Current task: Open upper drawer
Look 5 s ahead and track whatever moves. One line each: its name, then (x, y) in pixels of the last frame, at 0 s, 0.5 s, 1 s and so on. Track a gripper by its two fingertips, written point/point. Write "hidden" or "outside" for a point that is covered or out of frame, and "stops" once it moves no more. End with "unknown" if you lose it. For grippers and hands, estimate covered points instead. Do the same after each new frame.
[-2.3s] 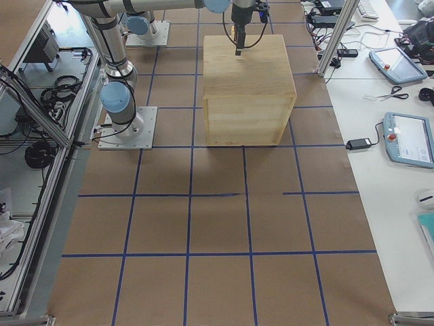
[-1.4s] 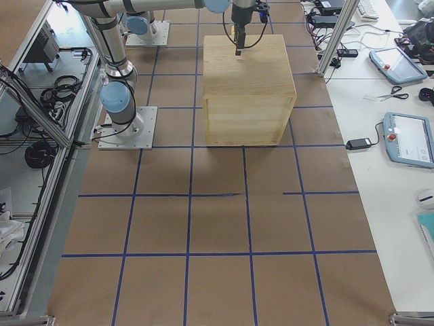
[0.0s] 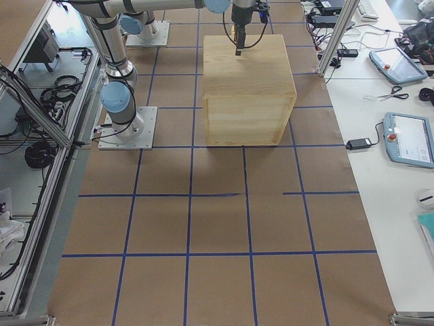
robot's left gripper: (241, 15)/(244, 19) (240, 33)/(245, 36) (239, 39)/(245, 41) (239, 42)/(245, 44) (239, 43)/(245, 45) (239, 44)/(244, 46) (239, 44)/(244, 47) (241, 43)/(244, 46) (241, 40)/(243, 45) (241, 36)/(242, 41) (242, 29)/(242, 33)

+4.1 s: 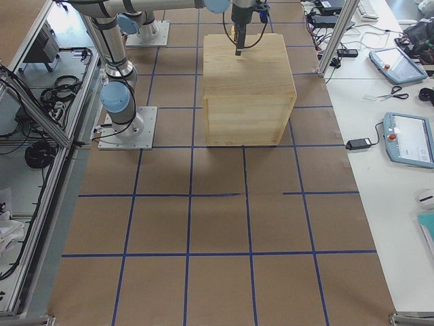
wooden upper drawer: (245, 60) (244, 55) (244, 51) (243, 48) (243, 48) (243, 48) (243, 47) (243, 47) (243, 47) (243, 44) (243, 40)
robot's left gripper: (241, 40)/(242, 44) (242, 35)/(242, 40) (241, 28)/(242, 32) (240, 24)/(241, 29) (241, 22)/(242, 26) (240, 27)/(242, 30) (239, 27)/(241, 31) (240, 27)/(241, 31) (239, 27)/(240, 31) (240, 25)/(240, 30) (239, 23)/(239, 28)

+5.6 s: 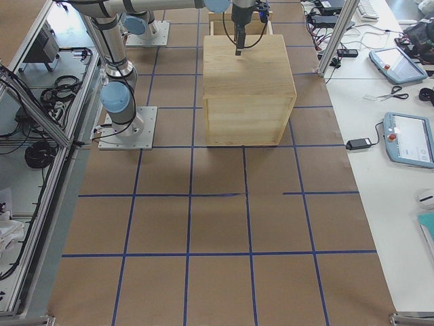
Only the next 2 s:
robot's left gripper: (240, 16)/(240, 22) (239, 6)/(239, 11) outside outside outside

